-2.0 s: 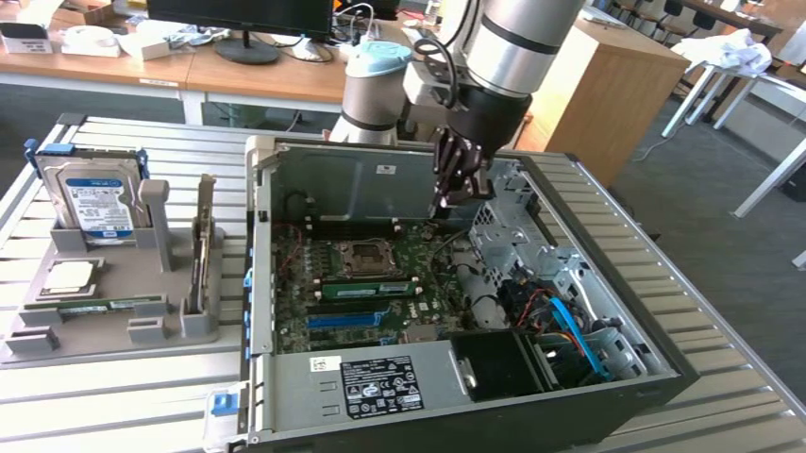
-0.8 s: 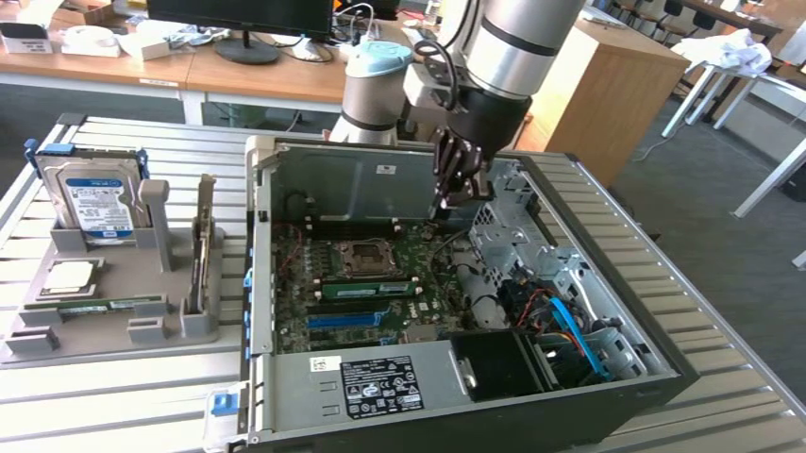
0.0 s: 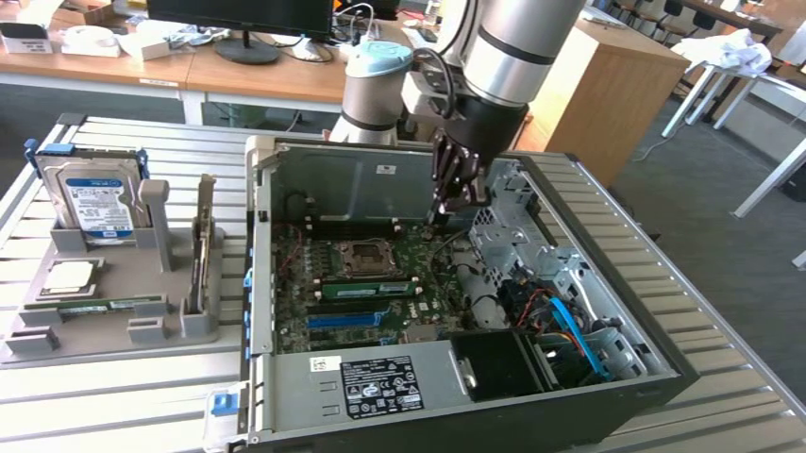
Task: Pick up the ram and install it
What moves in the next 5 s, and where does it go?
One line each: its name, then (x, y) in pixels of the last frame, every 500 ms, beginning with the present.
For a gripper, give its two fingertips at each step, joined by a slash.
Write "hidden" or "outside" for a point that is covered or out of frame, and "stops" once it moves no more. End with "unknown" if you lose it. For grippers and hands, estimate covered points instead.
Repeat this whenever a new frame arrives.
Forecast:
gripper: (437, 223)/(437, 223) (435, 227)/(435, 227) (434, 230)/(434, 230) (433, 233)/(433, 233) (432, 236)/(432, 236) (432, 238)/(432, 238) (431, 241)/(431, 241) (430, 243)/(430, 243) (429, 246)/(429, 246) (428, 248)/(428, 248) (427, 252)/(427, 252)

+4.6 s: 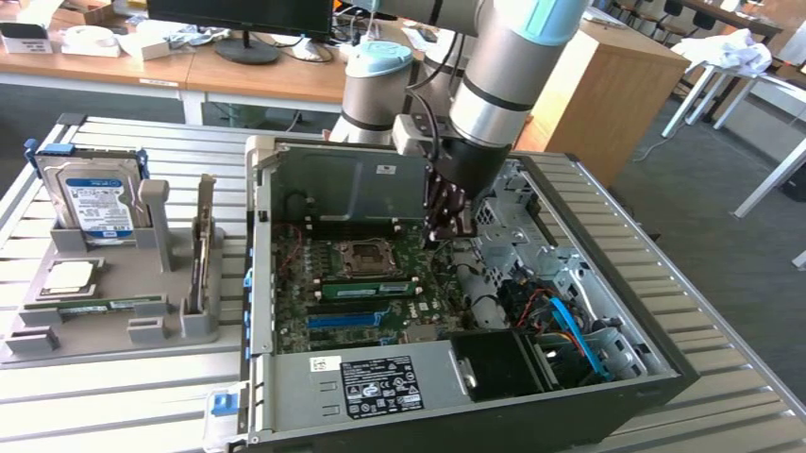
gripper: (428, 249)/(428, 249) (426, 253)/(426, 253) (425, 255)/(425, 256) (424, 259)/(424, 259) (424, 261)/(424, 261) (423, 263)/(423, 263) (422, 265)/(422, 265) (422, 267)/(422, 267) stops

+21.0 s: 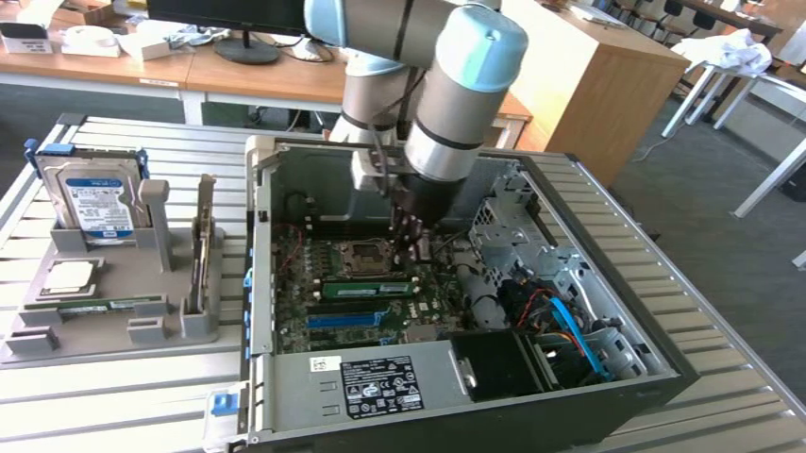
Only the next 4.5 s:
gripper: (393, 271)/(393, 271) (380, 271)/(380, 271) (371, 271)/(371, 271) (363, 271)/(363, 272) (356, 272)/(356, 272) stops

